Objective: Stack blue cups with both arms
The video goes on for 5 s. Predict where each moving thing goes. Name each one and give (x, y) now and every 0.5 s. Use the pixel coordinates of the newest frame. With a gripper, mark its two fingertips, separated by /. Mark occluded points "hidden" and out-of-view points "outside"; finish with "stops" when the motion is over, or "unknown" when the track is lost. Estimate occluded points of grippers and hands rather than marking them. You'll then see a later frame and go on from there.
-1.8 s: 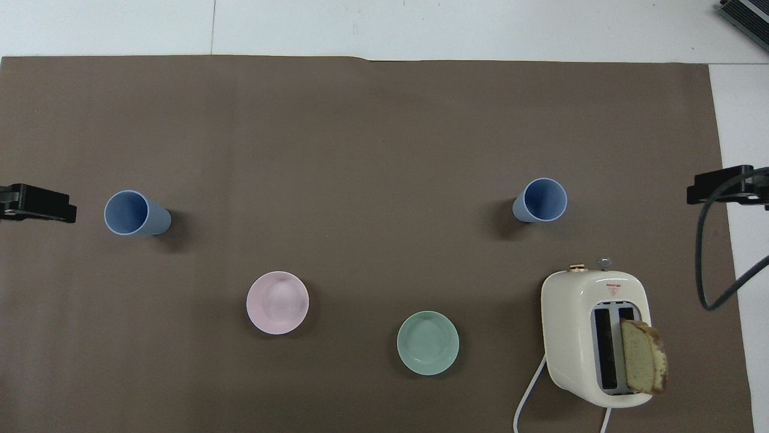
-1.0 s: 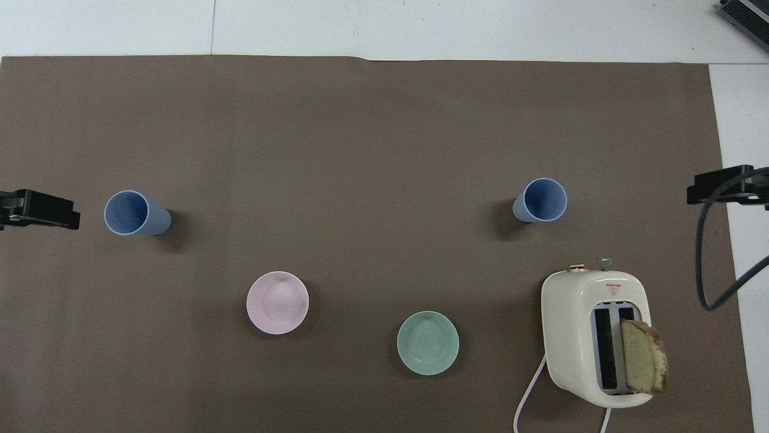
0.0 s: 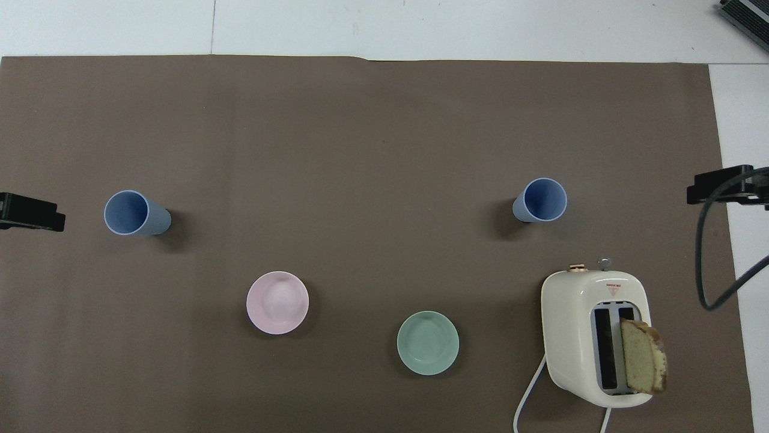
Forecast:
blue cup: (136, 213) (136, 213) (136, 213) (136, 213) (136, 213) (136, 213) (135, 212) (132, 190) (150, 175) (251, 182) (326, 192)
robot's left gripper: (55, 222)/outside (57, 201)/outside (70, 175)/(14, 180) (111, 200)/(63, 205) (124, 213)/(80, 216) (119, 214)/(95, 216) (110, 213)/(107, 214) (100, 196)/(98, 196) (160, 179)/(157, 179) (258, 191)/(255, 192) (319, 201)/(317, 202)

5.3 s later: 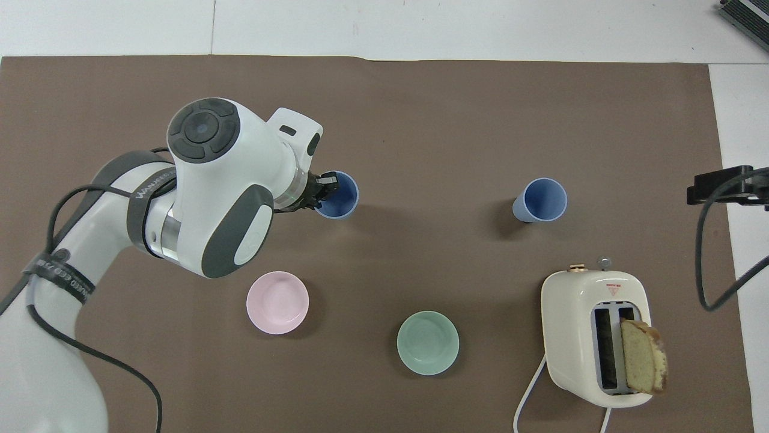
blue cup: (335, 195) (354, 209) (351, 207) stops
robot's left gripper: (332, 210)/(330, 211) (336, 215)/(334, 216) (331, 211)/(329, 212) (333, 209)/(323, 212) (343, 193)/(301, 208) (271, 174)/(221, 184) (192, 194)/(134, 196) (135, 202)/(69, 203) (117, 209)/(48, 211) (94, 205)/(23, 209) (103, 206)/(32, 209)
robot's right gripper: (767, 201)/(693, 196) (767, 201)/(693, 196) (767, 201)/(694, 196) (767, 201)/(693, 196) (756, 205)/(685, 200) (709, 195)/(648, 188) (648, 175)/(597, 170) (604, 176)/(559, 172) (595, 191)/(551, 191) (588, 196)/(548, 198) (566, 198)/(559, 198)

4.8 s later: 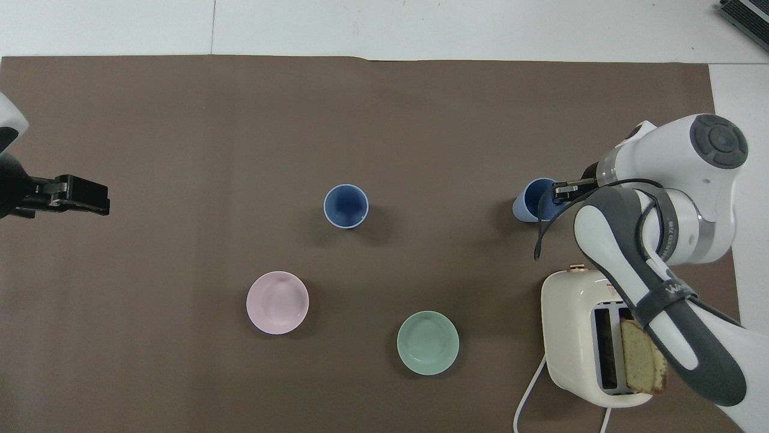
blue cup: (541, 201) (543, 196) (517, 175) (440, 170) (379, 171) (347, 182) (346, 186) (347, 193) (347, 198) stops
robot's right gripper: (573, 198)/(555, 199) (563, 196)/(560, 196) (531, 173)/(529, 173) (456, 180)/(453, 179) (405, 178)/(403, 177) (375, 193)/(372, 192) (372, 194)/(370, 193) (372, 199)/(369, 199) (370, 205)/(367, 204) (374, 210)/(372, 209) (382, 210)/(365, 206)

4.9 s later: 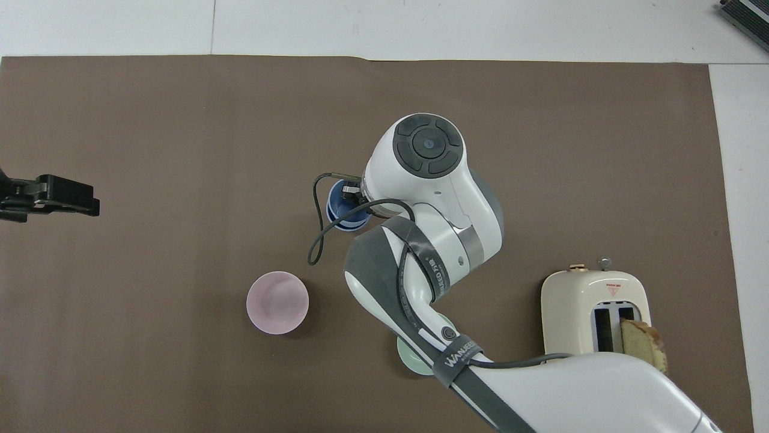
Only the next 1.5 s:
robot's right gripper: (378, 210)/(369, 207) (389, 210)/(359, 201) (476, 177)/(428, 167) (609, 161)/(556, 157)

